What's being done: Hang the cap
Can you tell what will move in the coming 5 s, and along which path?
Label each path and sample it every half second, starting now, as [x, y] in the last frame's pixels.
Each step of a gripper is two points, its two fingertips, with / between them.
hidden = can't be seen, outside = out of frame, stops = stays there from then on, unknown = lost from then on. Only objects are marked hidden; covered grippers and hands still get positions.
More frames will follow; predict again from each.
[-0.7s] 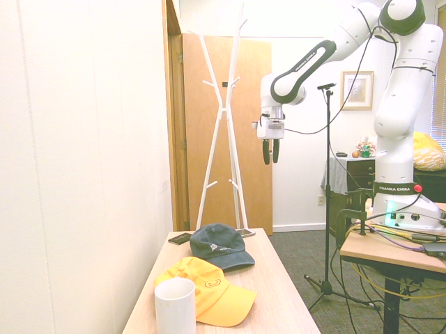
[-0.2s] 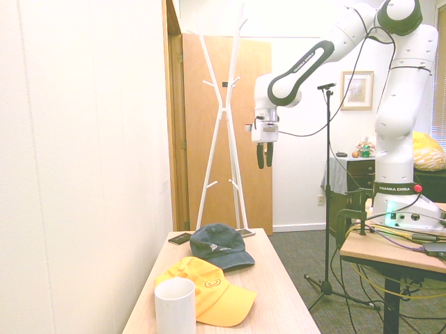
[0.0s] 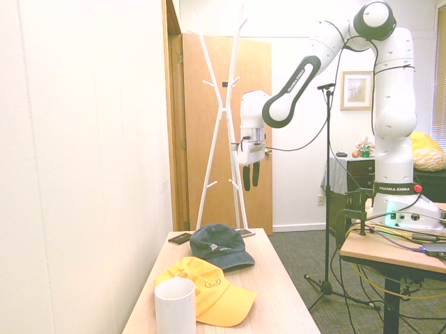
dark blue baseball cap: [220, 247] [220, 247] [220, 247] [220, 247] [221, 247] [222, 240] [226, 208] [228, 138] [230, 93] [233, 86] [236, 100]
robot gripper: [247, 191]/[255, 186] [239, 210]/[244, 206] [231, 230]/[233, 225] [227, 237]/[229, 232] [228, 235]/[229, 232] [228, 222]/[229, 221] [230, 179]/[231, 177] [232, 117]/[233, 116] [234, 77]/[235, 76] [237, 69]/[237, 68] [239, 82]/[240, 81]

